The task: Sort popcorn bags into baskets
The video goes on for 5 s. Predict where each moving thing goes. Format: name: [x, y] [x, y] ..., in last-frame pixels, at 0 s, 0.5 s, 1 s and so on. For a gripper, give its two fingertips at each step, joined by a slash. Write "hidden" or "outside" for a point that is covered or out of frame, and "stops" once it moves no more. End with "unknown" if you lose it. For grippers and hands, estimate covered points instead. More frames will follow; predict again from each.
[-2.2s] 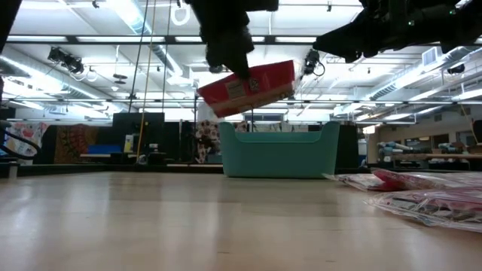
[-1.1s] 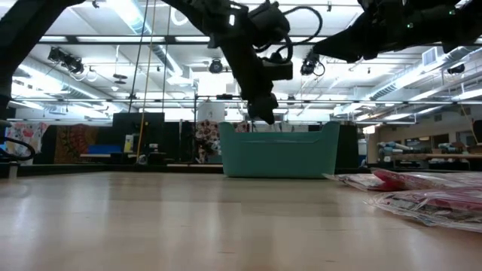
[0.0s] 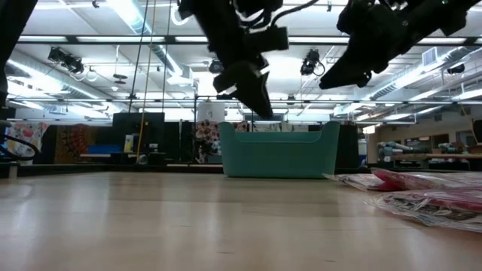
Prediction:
red popcorn bag: [432, 180] [432, 180] [432, 180] [432, 180] [432, 180] [432, 180] [432, 180] [433, 180] [401, 136] [343, 106] [296, 108]
robot's left gripper: [273, 116]/[272, 119] [244, 131]/[242, 134] [218, 107]/[217, 107] [219, 89]/[218, 89] [216, 91]/[215, 90] [216, 92]/[215, 91] [214, 93]/[214, 92] stops
robot's right gripper: [322, 81]/[320, 86] [339, 104]/[337, 109] [368, 119]/[362, 122] [426, 146]/[406, 148] [443, 158]/[425, 157] outside/[456, 161] outside/[473, 186] outside/[480, 191] [429, 132]/[428, 131] [335, 95]/[334, 95] [297, 104]/[296, 103]

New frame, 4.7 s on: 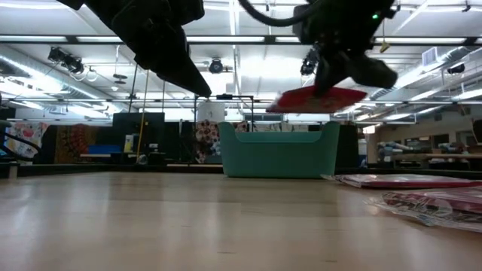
red popcorn bag: [316, 100] [282, 114] [271, 129] [271, 138] stops
robot's left gripper: [212, 95]/[212, 94] [206, 100]/[205, 100] [178, 114]/[176, 114] [182, 108]/[180, 107] [182, 108]/[180, 108] [212, 68]/[212, 69] [180, 36]/[179, 36] [183, 36]/[182, 36] [182, 40]/[181, 40] [181, 41]/[181, 40] [181, 45]/[180, 44]
robot's right gripper: [316, 94]/[315, 94] [280, 108]/[280, 108] [265, 121]/[265, 120] [271, 116]/[270, 112] [320, 117]/[315, 114] [375, 114]/[369, 110] [406, 111]/[399, 111] [433, 158]/[412, 149] outside outside outside

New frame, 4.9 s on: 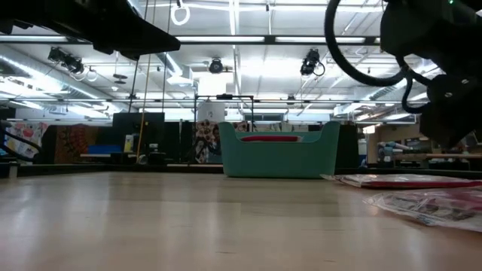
red popcorn bag: [441, 208] [453, 206] [451, 179] [436, 152] [374, 124] [311, 96] [274, 83] [277, 94] [280, 105] [276, 111] [273, 111]
robot's left gripper: [181, 45]/[180, 44] [181, 45]/[180, 44] [178, 41]/[178, 40] [193, 53]/[192, 49] [195, 57]/[194, 51] [195, 58]/[194, 52] [193, 65]/[192, 60] [193, 65]/[191, 60] [192, 67]/[191, 61] stops
robot's right gripper: outside outside outside [402, 101]/[402, 101] [321, 50]/[321, 50] [281, 47]/[281, 47] [290, 41]/[290, 40] [303, 62]/[303, 62] [284, 75]/[284, 75] [274, 90]/[273, 90] [267, 87]/[267, 84]

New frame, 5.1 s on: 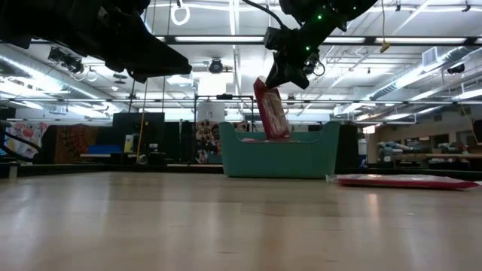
red popcorn bag: [273, 111] [271, 111] [270, 111] [268, 120] [266, 137] [266, 137] [268, 137] [270, 138] stops
robot's left gripper: [192, 69]/[190, 64] [192, 69]/[190, 64] [191, 70]/[190, 65] [191, 70]/[190, 65] [191, 72]/[189, 68] [191, 72]/[189, 68] [191, 72]/[189, 68] [190, 75]/[188, 71] [190, 75]/[188, 71] stops
robot's right gripper: [267, 87]/[266, 84] [264, 86]/[263, 83] [264, 87]/[263, 82] [261, 84]/[260, 77] [261, 85]/[261, 80] [265, 88]/[267, 84] [255, 115]/[258, 109] [265, 132]/[266, 124] [284, 121]/[283, 112] [301, 98]/[300, 94] [349, 135]/[342, 128]

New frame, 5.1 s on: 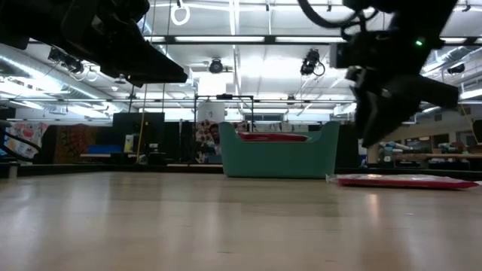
red popcorn bag: [404, 181] [404, 181] [403, 181] [393, 179] [365, 165] [327, 141] [289, 117] [273, 116] [274, 127] stops
robot's left gripper: [187, 78]/[185, 74] [187, 78]/[186, 74] [187, 78]/[186, 74] [187, 78]/[186, 74] [187, 78]/[185, 74] [187, 79]/[185, 74] [187, 79]/[185, 75] [186, 82]/[184, 78] [186, 83]/[184, 79] [186, 83]/[184, 79] [184, 86]/[182, 83]
robot's right gripper: [363, 146]/[354, 138] [395, 177]/[381, 162] [398, 189]/[387, 172] [395, 191]/[392, 189] [337, 132]/[336, 132] [283, 72]/[283, 71] [272, 76]/[272, 76] [270, 105]/[270, 104] [275, 113]/[275, 113] [274, 116]/[274, 113] [300, 108]/[296, 111]

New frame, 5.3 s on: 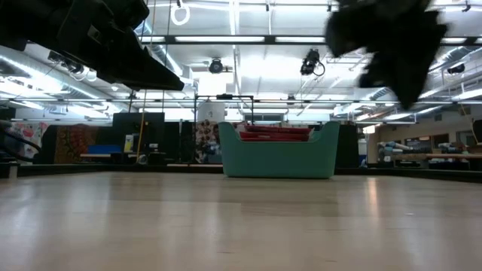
red popcorn bag: hidden hidden hidden hidden hidden [459, 193] [410, 187] [390, 184] [390, 184] [369, 183] [344, 182]
robot's right gripper: [417, 99]/[408, 109] outside outside outside outside [427, 175]/[423, 175] [346, 87]/[340, 89] [359, 153]/[340, 151] [331, 161]/[338, 162] [368, 190]/[370, 185] [364, 181]/[336, 173]

